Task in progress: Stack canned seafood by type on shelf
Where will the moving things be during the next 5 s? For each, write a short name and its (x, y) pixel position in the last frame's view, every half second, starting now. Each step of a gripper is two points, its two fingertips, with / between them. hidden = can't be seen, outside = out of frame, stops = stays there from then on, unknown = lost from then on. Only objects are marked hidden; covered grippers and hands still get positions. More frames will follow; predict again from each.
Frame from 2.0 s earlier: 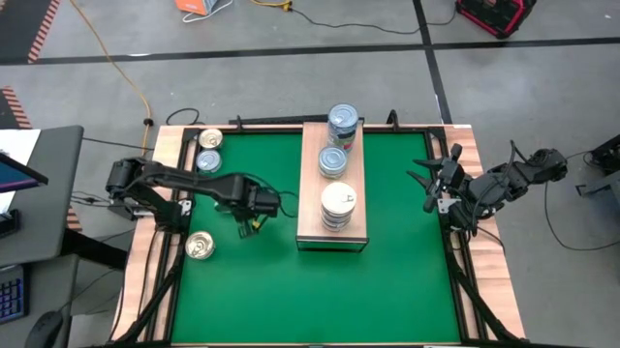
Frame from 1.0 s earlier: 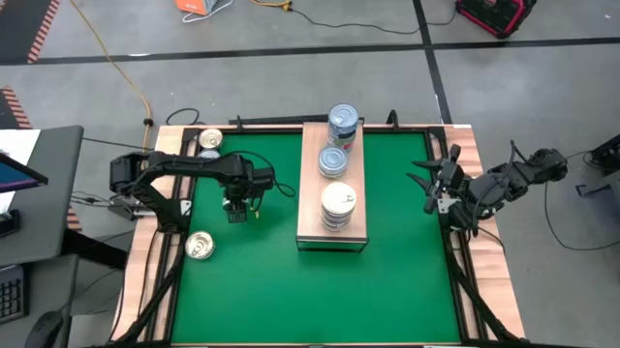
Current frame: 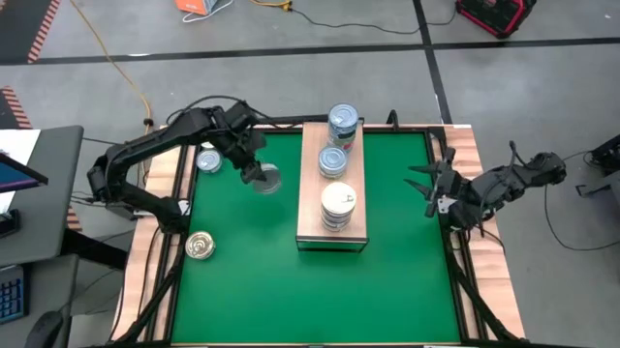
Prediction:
green-label silver can: (266, 179) (289, 158) (308, 137) (314, 137) (316, 141) (320, 137) (332, 142) (343, 155) (340, 157) (336, 159) (330, 157)
robot's left gripper: (263, 176)/(265, 181) (288, 160)/(287, 165) (309, 132)/(309, 141) (313, 131)/(312, 141) (313, 136)/(312, 147) (313, 135)/(312, 147) (301, 115)/(304, 138) (296, 154)/(298, 172) (283, 161)/(287, 174) (281, 157)/(285, 168) (285, 164)/(287, 175)
robot's right gripper: (404, 179)/(408, 167) (398, 177)/(402, 165) (382, 161)/(387, 149) (337, 149)/(341, 128) (316, 150)/(318, 125) (319, 144)/(320, 132) (334, 142)/(336, 132) (348, 157)/(350, 149) (337, 159)/(340, 154) (337, 151)/(341, 150) (330, 152)/(335, 152)

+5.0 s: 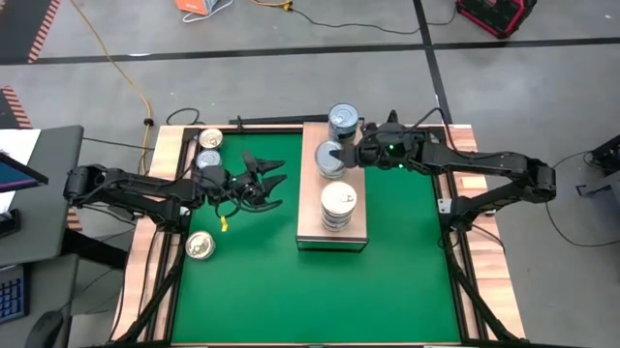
blue-label silver can: (208, 161) (208, 161) (208, 161) (208, 161) (208, 161) hidden (208, 161) hidden hidden hidden (241, 166)
robot's left gripper: (285, 164)/(287, 175) (287, 172)/(289, 184) (287, 174)/(288, 186) (287, 174)/(288, 188) (278, 162)/(281, 177) (244, 150)/(252, 161) (217, 153)/(225, 163) (213, 165)/(218, 172) (223, 185)/(223, 186) (238, 187)/(238, 187) (251, 145)/(259, 157)
robot's right gripper: (330, 152)/(335, 152) (330, 154)/(339, 155) (335, 157)/(344, 158) (340, 156)/(350, 157) (357, 155)/(366, 149) (365, 166)/(375, 149) (368, 162)/(378, 144) (368, 164)/(378, 146) (368, 168)/(377, 150) (367, 172)/(375, 153) (366, 175)/(373, 156)

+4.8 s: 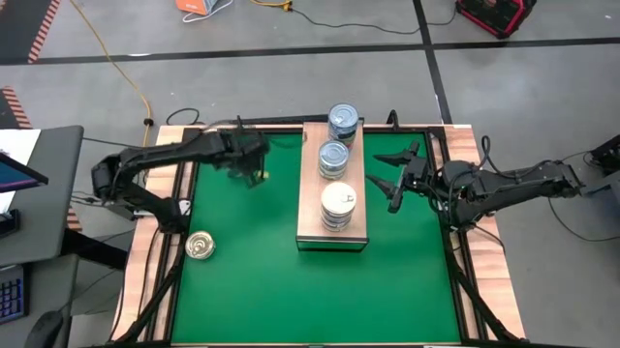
blue-label silver can: (238, 169) (246, 161) (246, 165) (258, 154) (293, 119) (310, 114) (327, 109) (342, 105) (345, 106) (344, 109) (345, 112)
robot's left gripper: (250, 156)/(253, 163) (250, 149)/(259, 163) (249, 158)/(254, 166) (259, 148)/(262, 154) (287, 111)/(289, 115) (319, 101)/(321, 102) (332, 96)/(334, 97) (335, 97)/(338, 97) (339, 100)/(342, 101) (336, 102)/(340, 103) (337, 105)/(341, 108)
robot's right gripper: (367, 175)/(374, 156) (366, 175)/(373, 156) (366, 176)/(373, 157) (369, 176)/(376, 156) (377, 171)/(385, 153) stops

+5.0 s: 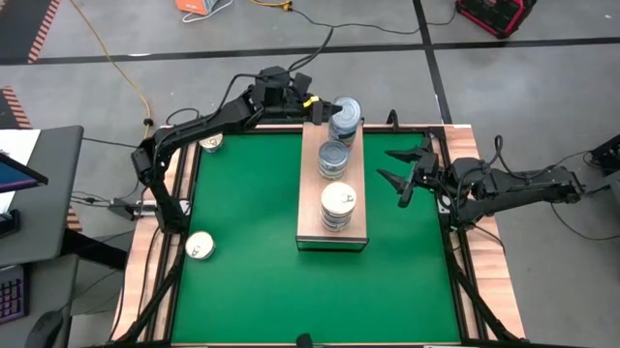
gold pull-tab can: (210, 140) (210, 140) (210, 140) (210, 140) hidden hidden hidden hidden hidden (214, 163) (214, 160)
robot's left gripper: (337, 105)/(341, 108) (335, 101)/(342, 108) (326, 87)/(335, 97) (261, 111)/(271, 126) (229, 132)/(237, 146) (216, 139)/(224, 148) (213, 148)/(215, 154) (210, 170)/(210, 170) (227, 187)/(227, 187) (227, 151)/(232, 162) (219, 145)/(229, 160)

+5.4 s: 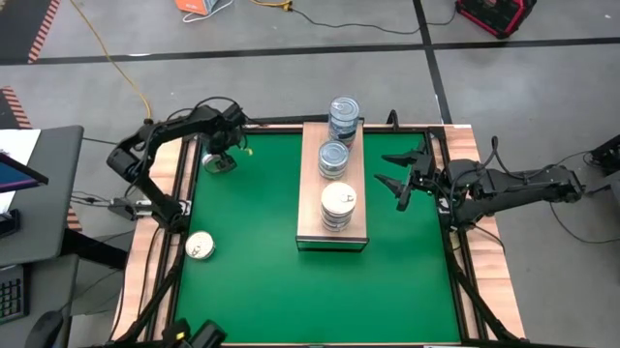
gold pull-tab can: (214, 161) (217, 168) (245, 176) (262, 176) (279, 179) (297, 183) (317, 186) (334, 189) (335, 196) stops
robot's left gripper: (213, 151)/(222, 166) (209, 162)/(213, 170) (246, 169)/(248, 173) (263, 172)/(262, 174) (282, 167)/(280, 170) (303, 175)/(296, 180) (320, 180)/(313, 184) (335, 179)/(333, 185) (335, 188)/(333, 193) (335, 188)/(332, 196) (336, 181)/(331, 192)

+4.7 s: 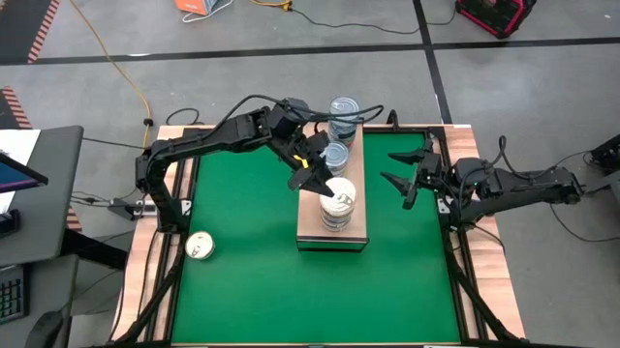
gold pull-tab can: (200, 246) (200, 246) (200, 246) (200, 246) (200, 246) (200, 246) (200, 246) (200, 246) (200, 246) (216, 229) (243, 201)
robot's left gripper: (336, 186)/(332, 196) (335, 184)/(329, 194) (334, 181)/(328, 194) (335, 176)/(329, 190) (336, 175)/(329, 189) (327, 166)/(320, 184) (293, 177)/(289, 196) (263, 202)/(261, 223) (202, 240)/(206, 257) (209, 228)/(206, 242) (245, 197)/(244, 209)
robot's right gripper: (381, 172)/(388, 154) (381, 172)/(388, 154) (381, 172)/(388, 154) (381, 172)/(388, 154) (381, 172)/(388, 154) (381, 173)/(387, 155) (381, 175)/(387, 157) (383, 181)/(389, 164) stops

